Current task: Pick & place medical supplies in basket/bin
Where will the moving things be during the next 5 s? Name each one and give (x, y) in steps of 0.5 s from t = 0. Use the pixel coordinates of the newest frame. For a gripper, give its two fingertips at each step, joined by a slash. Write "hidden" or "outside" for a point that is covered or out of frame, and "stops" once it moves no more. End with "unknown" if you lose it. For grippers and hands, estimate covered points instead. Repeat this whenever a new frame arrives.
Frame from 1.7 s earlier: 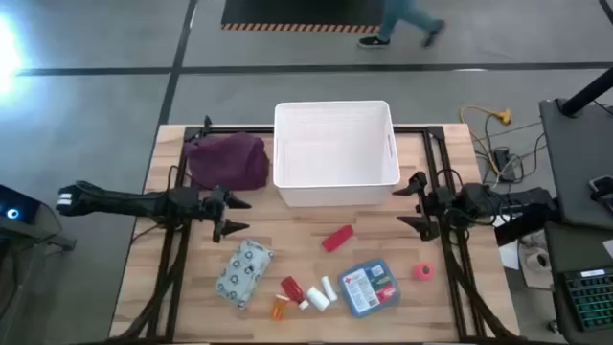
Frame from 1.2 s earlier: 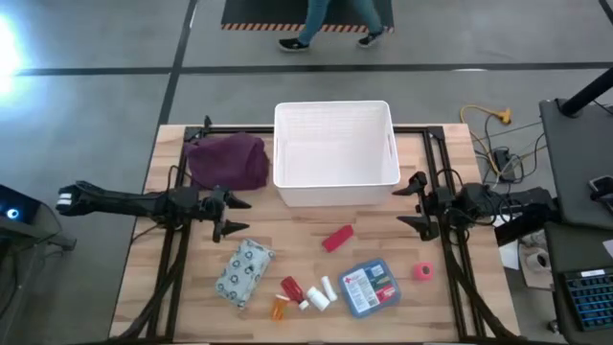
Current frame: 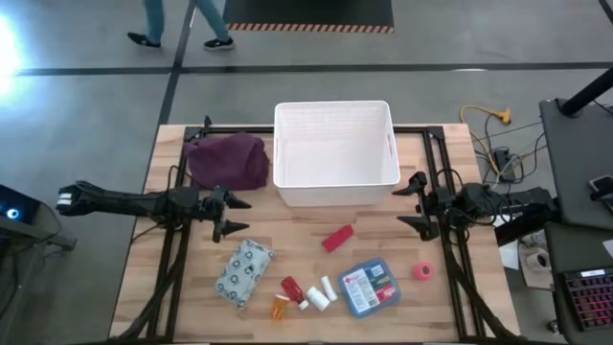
robot's left gripper: (251, 209)/(250, 226) (251, 209)/(250, 226) (250, 201)/(252, 218) (252, 204)/(252, 205) (253, 202)/(253, 202) (255, 199)/(256, 198) (260, 200)/(263, 200) (263, 222)/(265, 227) stops
robot's right gripper: (396, 216)/(392, 195) (399, 209)/(394, 189) (403, 203)/(394, 190) (422, 180)/(408, 171) (401, 181)/(391, 178) (394, 196)/(383, 200) (385, 230)/(393, 225) (369, 249)/(372, 230) (358, 253)/(355, 232) (353, 256)/(345, 237) (343, 251)/(335, 233)

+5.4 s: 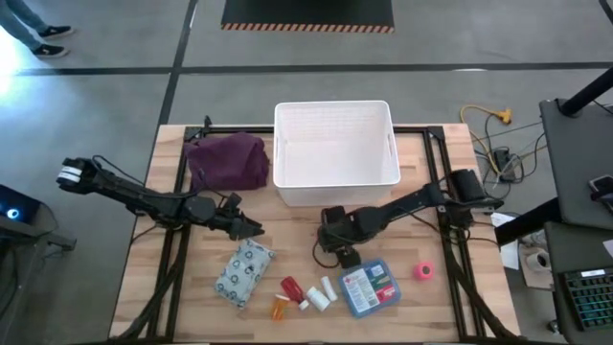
dark pink bandage roll: hidden hidden (351, 138) (338, 138) (318, 155) (305, 174) stops
bright pink tape roll: (423, 271) (423, 271) (423, 271) (423, 271) (423, 271) (423, 271) (423, 271) (423, 271) (423, 271) (423, 271) (412, 251)
robot's left gripper: (262, 226)/(265, 231) (262, 226)/(265, 232) (262, 226)/(264, 233) (262, 222)/(266, 226) (266, 215)/(269, 219) (264, 214)/(268, 220) (252, 223)/(252, 231) (251, 250)/(251, 260) (266, 265)/(268, 275) (276, 273)/(278, 284) (275, 273)/(278, 283)
robot's right gripper: (337, 252)/(331, 233) (337, 245)/(336, 237) (338, 164)/(342, 160) (327, 142)/(330, 139) (319, 152)/(324, 140) (326, 140)/(337, 122) (347, 204)/(360, 186) (353, 269)/(363, 250) (409, 277)/(422, 261) (431, 268)/(451, 261) (417, 271)/(432, 266)

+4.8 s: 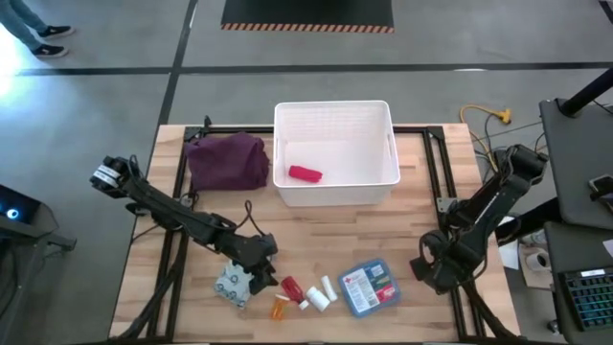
bright pink tape roll: (423, 271) (396, 221) (369, 172) (343, 144) (348, 141) (346, 141) (331, 144) (319, 145) (313, 142) (314, 138) (316, 144)
robot's left gripper: (276, 273)/(278, 283) (271, 270)/(274, 281) (259, 237)/(263, 248) (243, 248)/(247, 257) (238, 254)/(242, 263) (237, 254)/(241, 263) (237, 255)/(242, 263) (259, 214)/(262, 221) (294, 140)/(299, 146) (311, 149)/(316, 157) (307, 136)/(313, 143)
robot's right gripper: (426, 268)/(445, 262) (417, 269)/(422, 267) (365, 202)/(365, 202) (343, 145)/(353, 142) (348, 148)/(367, 136) (344, 147)/(362, 141) (340, 152)/(355, 142) (320, 141)/(335, 133) (314, 143)/(329, 135) (311, 143)/(327, 134) (314, 148)/(329, 139)

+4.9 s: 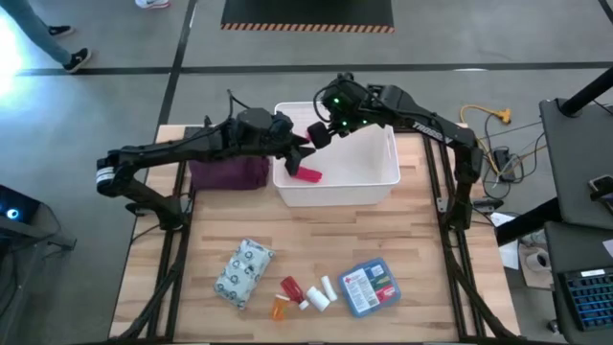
bright pink tape roll: (314, 135) (321, 177) (329, 186) (334, 187) stops
grey patterned wipes pack: (244, 273) (244, 273) (244, 273) (244, 273) (244, 273) (250, 276) (257, 279) (264, 281) stops
robot's left gripper: (308, 137)/(314, 144) (302, 130)/(307, 137) (242, 217)/(241, 226) (237, 260)/(237, 269) (221, 262)/(225, 268) (223, 263)/(223, 263) (244, 276)/(244, 276) (248, 274)/(248, 274) (247, 282)/(247, 282) (247, 286)/(247, 286) (242, 284)/(243, 284)
robot's right gripper: (310, 143)/(326, 135) (321, 146)/(336, 136) (336, 192)/(344, 171) (370, 261)/(378, 239) (346, 287)/(347, 264) (324, 280)/(327, 264) (325, 269)/(325, 269) (307, 278)/(312, 270) (282, 279)/(291, 270) (272, 286)/(281, 276) (281, 278)/(292, 266)

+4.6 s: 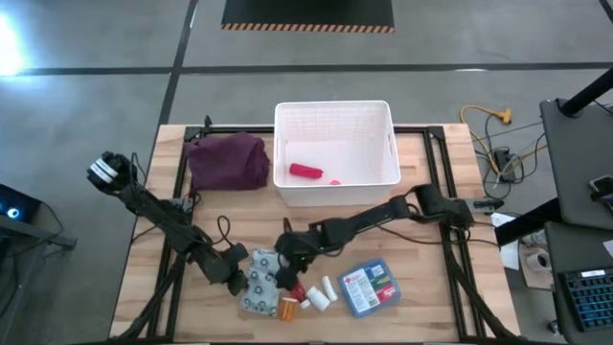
grey patterned wipes pack: (262, 282) (261, 281) (261, 281) (261, 281) (261, 267) (261, 253) (273, 229) (306, 191) (332, 160) stops
robot's left gripper: (246, 285)/(247, 285) (241, 284)/(241, 284) (240, 282)/(241, 282) (243, 278)/(243, 279) (245, 277)/(245, 277) (245, 269)/(246, 269) (233, 251)/(233, 251) (243, 246)/(245, 250) (250, 252)/(252, 263) (278, 262)/(273, 274) (297, 273)/(285, 286)
robot's right gripper: (277, 287)/(286, 275) (278, 280)/(289, 269) (263, 271)/(274, 262) (259, 273)/(269, 263) (255, 280)/(265, 268) (257, 273)/(262, 267) (273, 191)/(280, 182) (317, 142)/(330, 134) (336, 186)/(345, 165) (358, 247)/(367, 223) (371, 261)/(382, 237)

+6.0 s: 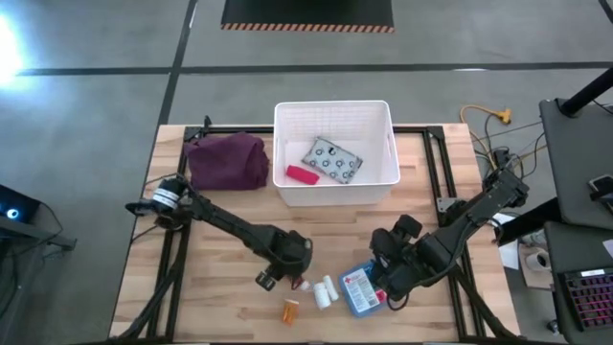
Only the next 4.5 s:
red bottle with white cap: (294, 273) (291, 175) (320, 150) (327, 159) stops
robot's left gripper: (289, 266)/(284, 273) (285, 184)/(287, 195) (306, 121)/(313, 136) (272, 183)/(278, 202) (262, 263)/(274, 271) (280, 281)/(294, 295) (280, 305)/(296, 318) (279, 304)/(297, 312) (274, 302)/(291, 309) (277, 277)/(286, 281)
robot's right gripper: (373, 259)/(385, 236) (365, 244)/(381, 224) (361, 241)/(380, 223) (361, 242)/(379, 223) (365, 234)/(383, 216) (372, 237)/(389, 218) (377, 236)/(393, 217) (388, 229)/(402, 209) (397, 221)/(413, 203) (399, 217)/(415, 199)

